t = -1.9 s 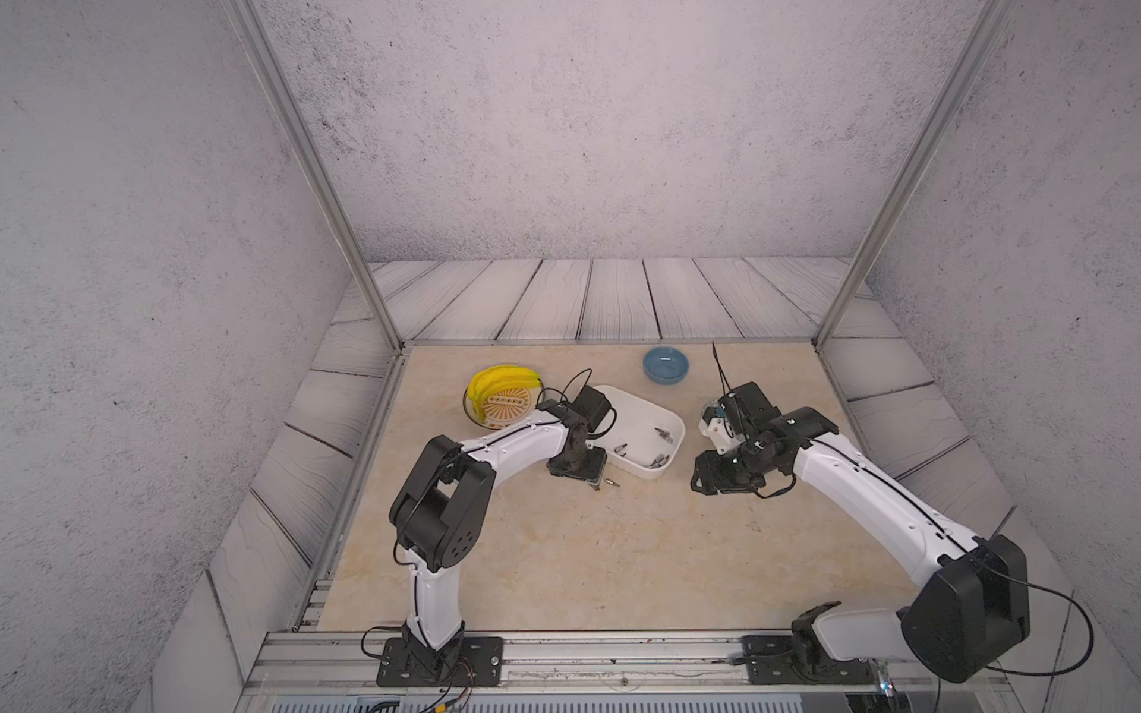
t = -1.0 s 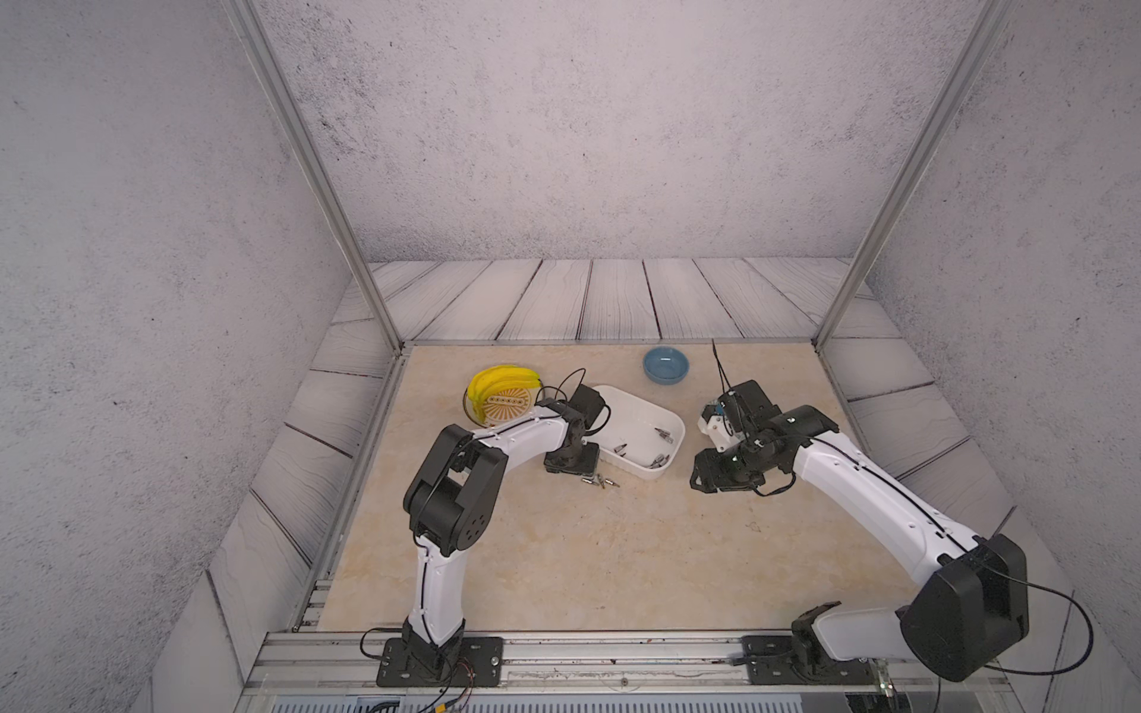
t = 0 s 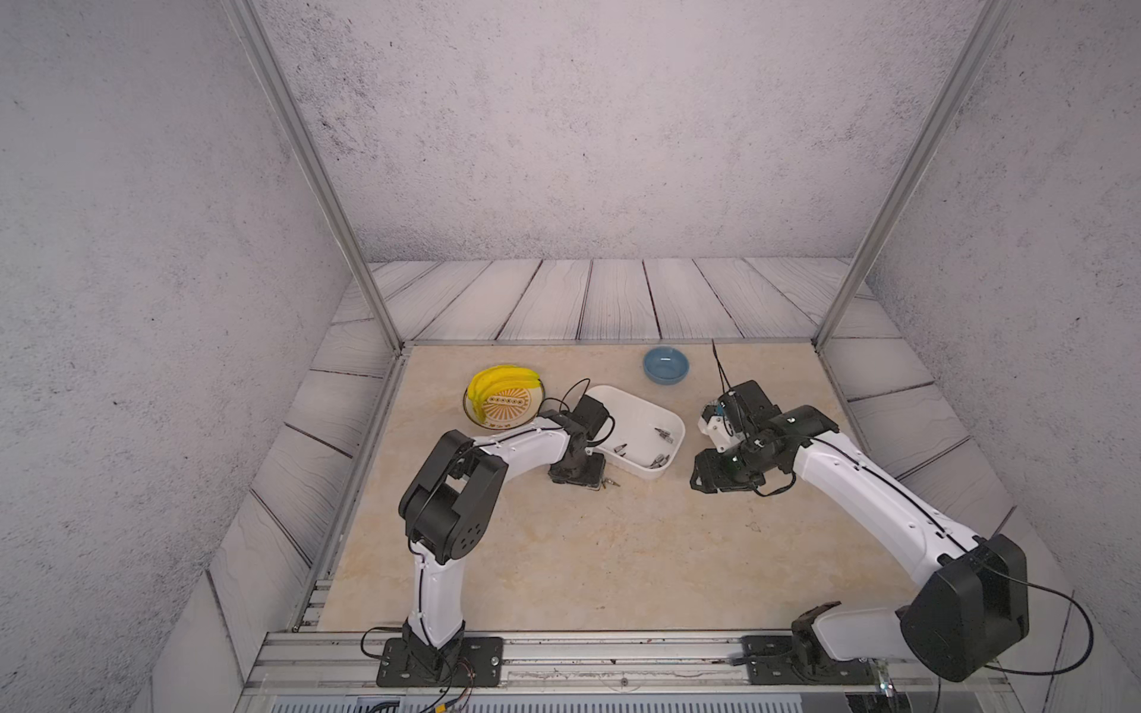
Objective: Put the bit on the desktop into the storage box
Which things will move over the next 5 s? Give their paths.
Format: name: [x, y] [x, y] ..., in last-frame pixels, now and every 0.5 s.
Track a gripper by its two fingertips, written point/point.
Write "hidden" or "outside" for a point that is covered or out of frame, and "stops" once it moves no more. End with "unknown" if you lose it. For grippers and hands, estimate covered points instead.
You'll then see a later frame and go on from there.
small metal bit: [594, 487] [595, 490] [593, 484] [588, 462] [584, 440] [582, 429] [592, 438] [604, 441] [608, 451] stops
robot's left gripper: [574, 480]/[598, 484] [575, 483]/[598, 488] [578, 486]/[590, 488] [580, 487]/[585, 488] [587, 442]/[592, 444] [577, 430]/[581, 432] [593, 430]/[597, 431] [609, 437]/[614, 438] [610, 451]/[615, 451] [607, 451]/[618, 452] [611, 433]/[628, 434]
robot's right gripper: [692, 485]/[715, 484] [692, 485]/[715, 484] [691, 486]/[714, 484] [687, 487]/[711, 485] [687, 489]/[711, 487] [687, 489]/[710, 487] [687, 489]/[710, 488] [688, 490]/[711, 488] [689, 489]/[712, 488] [689, 490]/[712, 488] [667, 499]/[689, 495]

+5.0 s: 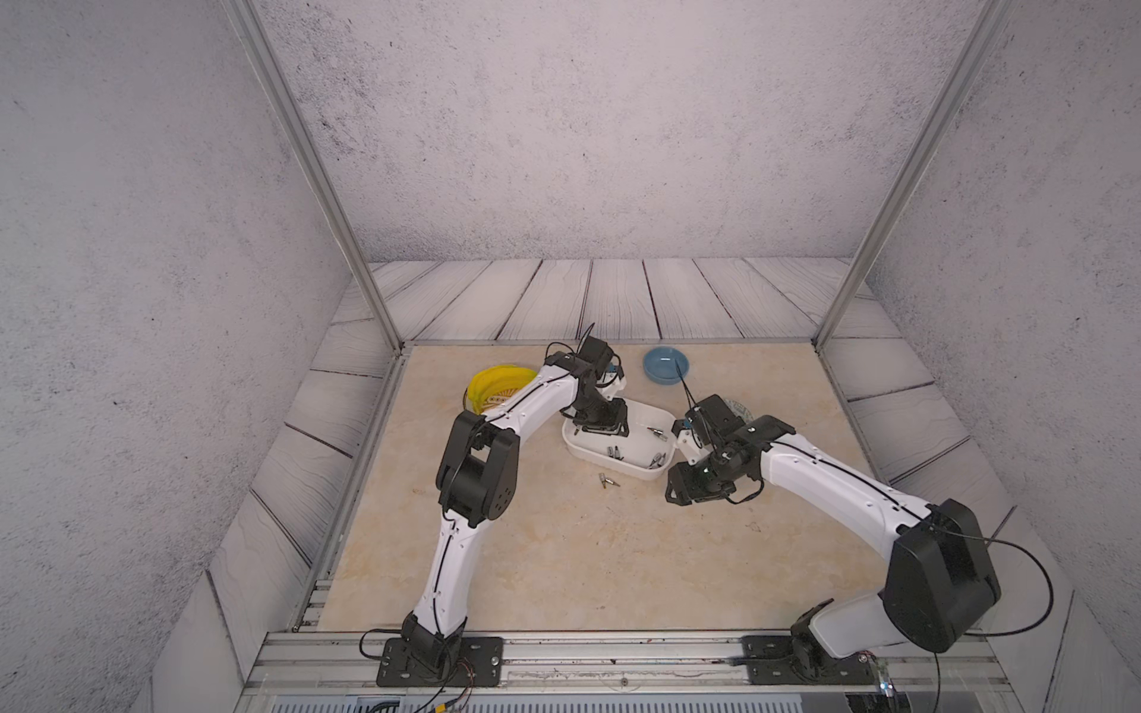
small metal bit: [611, 481] [611, 481] hidden hidden hidden hidden hidden hidden hidden hidden [642, 446]
robot's left gripper: [611, 433]/[628, 435] [565, 440]/[586, 441] [542, 492]/[563, 493] [540, 498]/[562, 498] [540, 498]/[562, 497] [540, 499]/[562, 499] [541, 499]/[565, 499] [546, 503]/[570, 503] [556, 496]/[579, 497] [562, 496]/[585, 498] [576, 490]/[599, 493]
robot's right gripper: [667, 499]/[689, 495] [633, 507]/[655, 501] [610, 489]/[631, 482] [608, 487]/[625, 479] [608, 486]/[624, 478] [607, 486]/[620, 478] [609, 484]/[613, 482] [612, 488]/[616, 486] [631, 438]/[634, 436] [644, 446]/[645, 446] [639, 445]/[650, 441]

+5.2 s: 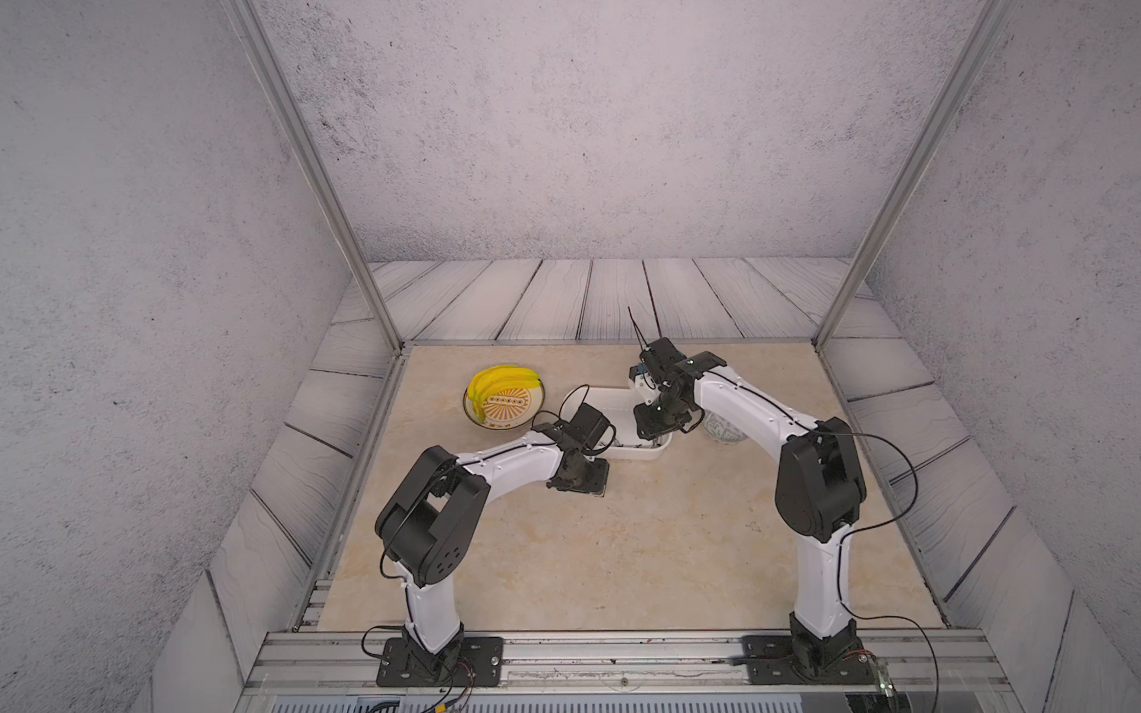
robot's left gripper: [580, 484]/[603, 487] [591, 472]/[613, 476] [591, 475]/[610, 479] [596, 479]/[602, 480] [596, 480]/[601, 481] [599, 442]/[604, 444] [588, 419]/[593, 420] [596, 435]/[601, 436] [598, 443]/[606, 445] [591, 434]/[614, 440] [509, 398]/[556, 400]
robot's right gripper: [639, 435]/[654, 430] [660, 423]/[676, 418] [670, 427]/[687, 421] [671, 428]/[687, 422] [672, 430]/[688, 424] [675, 427]/[691, 422] [680, 430]/[696, 424] [681, 432]/[697, 427] [681, 436]/[697, 431] [683, 439]/[702, 433] [688, 439]/[733, 430]

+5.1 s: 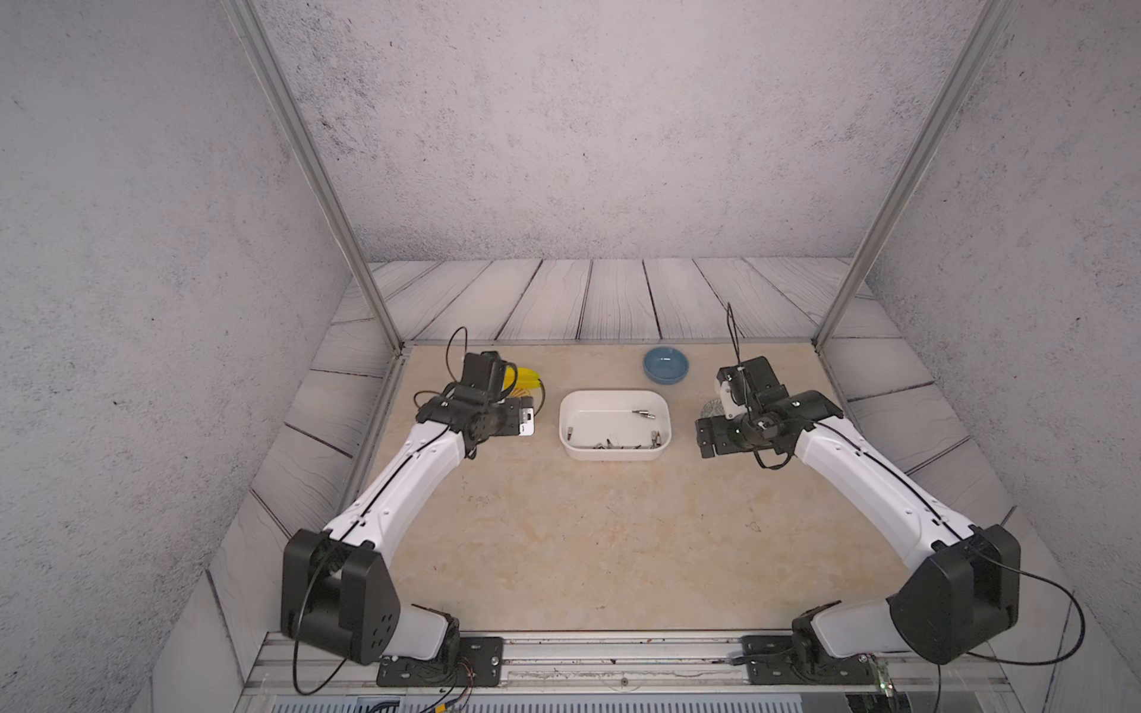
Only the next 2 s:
robot's left gripper: [481, 416]/[527, 414] [419, 450]/[467, 444] [424, 445]/[468, 438] stops
robot's right gripper: [700, 441]/[746, 435] [737, 442]/[786, 445] [758, 451]/[806, 456] [759, 436]/[807, 445] [751, 428]/[799, 435]

